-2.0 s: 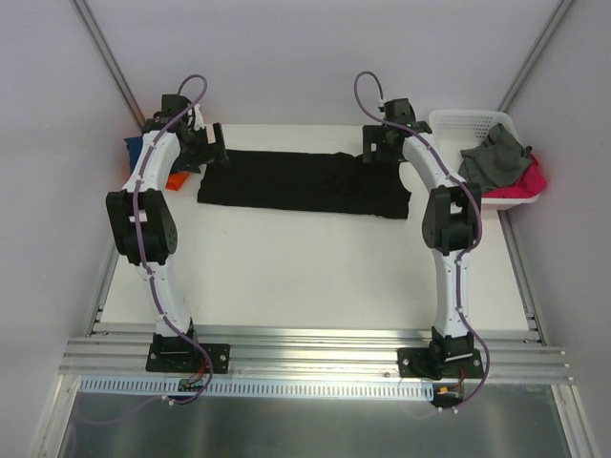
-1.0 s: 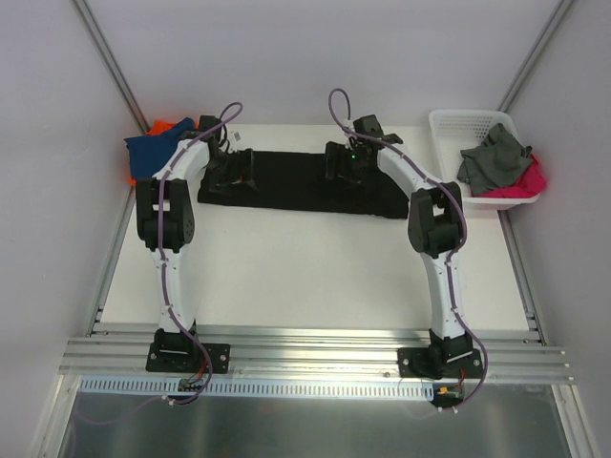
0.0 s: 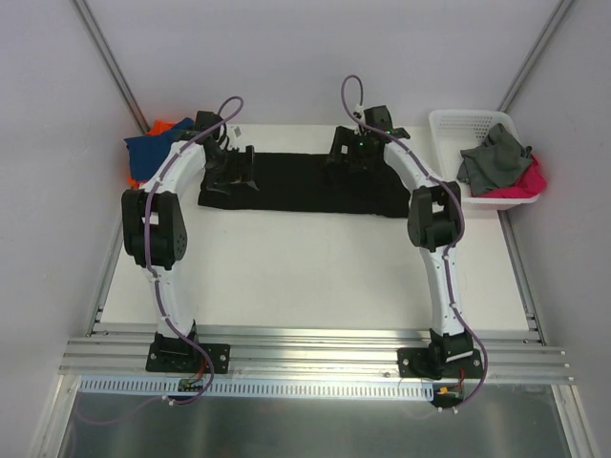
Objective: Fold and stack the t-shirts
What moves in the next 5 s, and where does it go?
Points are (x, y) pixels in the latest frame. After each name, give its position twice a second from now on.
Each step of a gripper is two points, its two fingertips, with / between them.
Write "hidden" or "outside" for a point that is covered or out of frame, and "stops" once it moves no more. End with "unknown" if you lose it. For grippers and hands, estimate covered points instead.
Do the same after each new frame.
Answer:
black t-shirt: (305, 184) (305, 184) (304, 188) (303, 193) (302, 197) (296, 207) (295, 209) (294, 209) (294, 209) (295, 212) (297, 217)
robot's left gripper: (230, 191)/(259, 187) (223, 165)/(252, 165) (225, 178)/(253, 178) (226, 186)/(253, 187) (229, 217)/(255, 214) (240, 261)/(267, 258) (242, 243)/(271, 249) (235, 224)/(265, 230) (227, 231)/(256, 234) (229, 237)/(258, 239) (243, 259)/(270, 264)
robot's right gripper: (328, 164)/(350, 170) (343, 169)/(367, 176) (339, 184)/(362, 190) (337, 184)/(360, 191) (338, 182)/(361, 189) (334, 171)/(356, 179) (327, 164)/(349, 170) (331, 154)/(355, 160) (329, 177)/(352, 184) (327, 179)/(350, 185) (327, 171)/(349, 178)

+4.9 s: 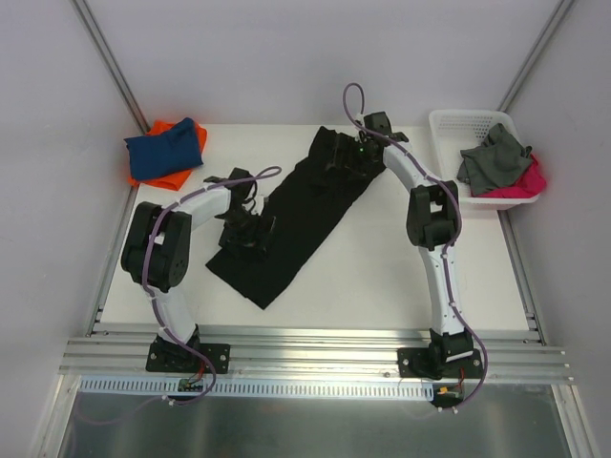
black t-shirt: (296, 217) (305, 222) (313, 227) (315, 228) (320, 223) (322, 218) stops
robot's left gripper: (239, 256)/(267, 259) (261, 272)/(287, 281) (282, 283)/(307, 297) (292, 287)/(316, 303) (299, 277)/(323, 297) (299, 279)/(320, 303) (292, 252)/(314, 278) (251, 228)/(277, 233) (261, 252)/(281, 245) (266, 264)/(284, 254) (264, 276)/(284, 274)
robot's right gripper: (327, 171)/(349, 179) (325, 166)/(346, 174) (320, 165)/(341, 172) (313, 166)/(335, 172) (314, 164)/(335, 169) (317, 154)/(339, 157) (329, 160)/(354, 163) (363, 225)/(387, 234) (364, 256)/(383, 266) (350, 276)/(367, 284) (356, 279)/(385, 282)

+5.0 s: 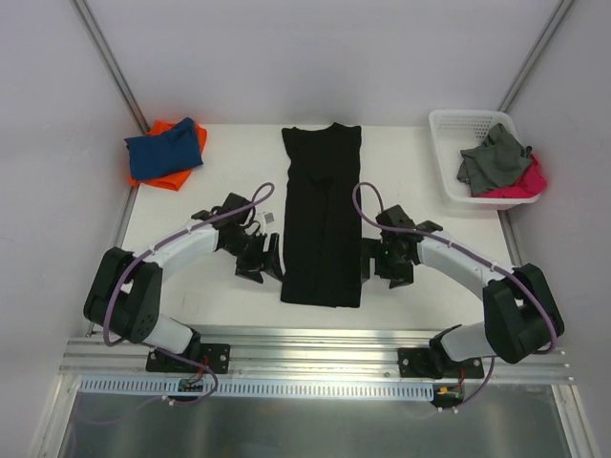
black t-shirt: (323, 216) (323, 216) (323, 216) (323, 216) (323, 216) (323, 216) (323, 216) (323, 213) (324, 204) (324, 190) (325, 182)
robot's left gripper: (263, 280)/(282, 278) (263, 284)/(282, 283) (275, 289)/(292, 289) (278, 291)/(294, 292) (281, 294)/(296, 295) (283, 295)/(295, 296) (288, 296)/(291, 296) (290, 293)/(291, 293) (293, 278)/(294, 278) (291, 235)/(292, 235) (294, 195)/(295, 195)
robot's right gripper: (360, 283)/(389, 286) (364, 292)/(383, 296) (351, 288)/(364, 291) (352, 294)/(364, 297) (354, 300)/(364, 304) (353, 299)/(360, 301) (355, 299)/(355, 299) (362, 290)/(362, 290) (364, 274)/(364, 274) (368, 230)/(368, 230) (364, 192)/(364, 192)

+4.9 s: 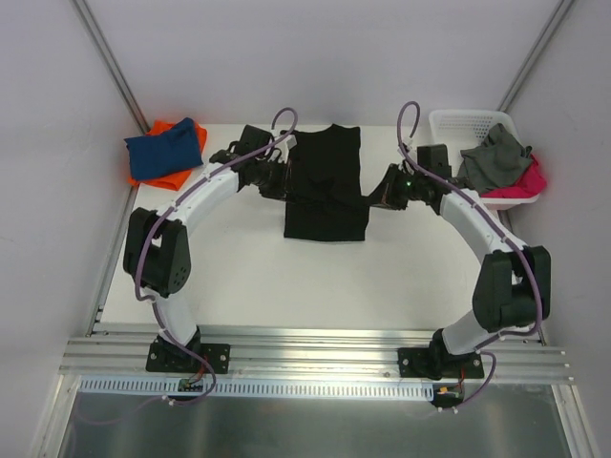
black t-shirt: (325, 184) (325, 178) (323, 177) (323, 177) (323, 177) (323, 177) (323, 177) (323, 177) (322, 180) (317, 191) (313, 199)
robot's left gripper: (293, 200)/(295, 200) (292, 173)/(293, 173) (274, 177)/(301, 179) (266, 198)/(292, 199) (273, 220)/(296, 218) (281, 215)/(301, 212) (281, 216)/(301, 213) (284, 218)/(302, 214) (290, 222)/(294, 221) (291, 234)/(292, 234) (289, 240)/(290, 239)
robot's right gripper: (365, 202)/(365, 202) (359, 170)/(359, 170) (349, 168)/(367, 176) (349, 192)/(366, 200) (348, 208)/(363, 217) (347, 211)/(362, 219) (350, 223)/(365, 231) (353, 224)/(365, 230) (354, 226)/(356, 227) (358, 236)/(358, 236) (361, 230)/(361, 230)

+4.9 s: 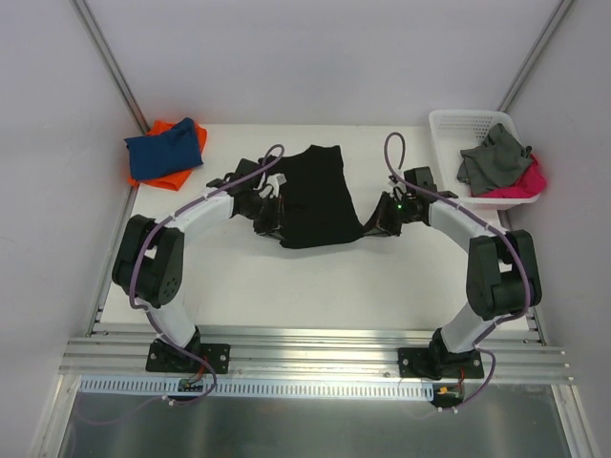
black t-shirt: (314, 199) (308, 197) (305, 180) (299, 171) (297, 196) (300, 214) (293, 209) stops
robot's left gripper: (289, 239)/(291, 239) (288, 236)/(289, 236) (280, 194)/(281, 194) (275, 190)/(276, 190) (277, 233)/(278, 232) (276, 258)/(277, 258) (255, 248)/(257, 247) (240, 240)/(261, 240) (242, 271)/(259, 266) (254, 273)/(265, 267) (255, 270)/(264, 266)
robot's right gripper: (361, 233)/(361, 233) (357, 201)/(357, 201) (346, 172)/(346, 172) (333, 157)/(334, 157) (347, 210)/(348, 210) (353, 246)/(353, 246) (335, 248)/(335, 248) (330, 237)/(330, 237) stops

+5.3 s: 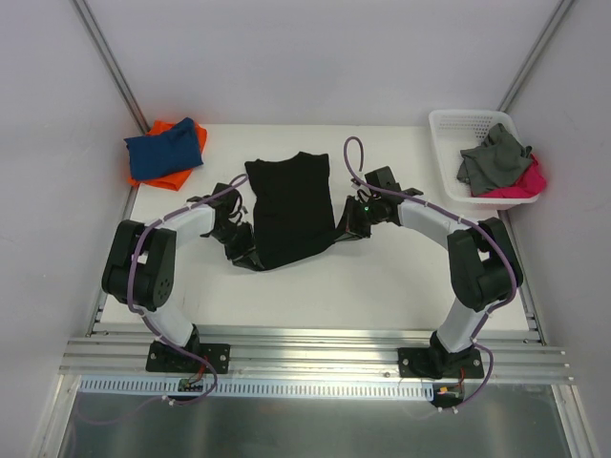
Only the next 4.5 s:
black t-shirt: (292, 210) (292, 207) (291, 197) (290, 184) (285, 174) (285, 172) (295, 204) (296, 212) stops
robot's left gripper: (257, 268)/(263, 265) (258, 262)/(259, 262) (256, 226)/(257, 226) (251, 180)/(252, 179) (249, 161)/(251, 161) (244, 173)/(245, 173) (244, 225)/(245, 225) (242, 198)/(243, 198) (253, 183)/(254, 183) (237, 174)/(266, 171)
robot's right gripper: (331, 240)/(331, 240) (332, 240)/(332, 240) (330, 216)/(330, 216) (325, 165)/(325, 165) (318, 164)/(318, 164) (325, 177)/(325, 177) (340, 224)/(340, 224) (340, 198)/(340, 198) (332, 191)/(332, 191) (341, 188)/(355, 193)

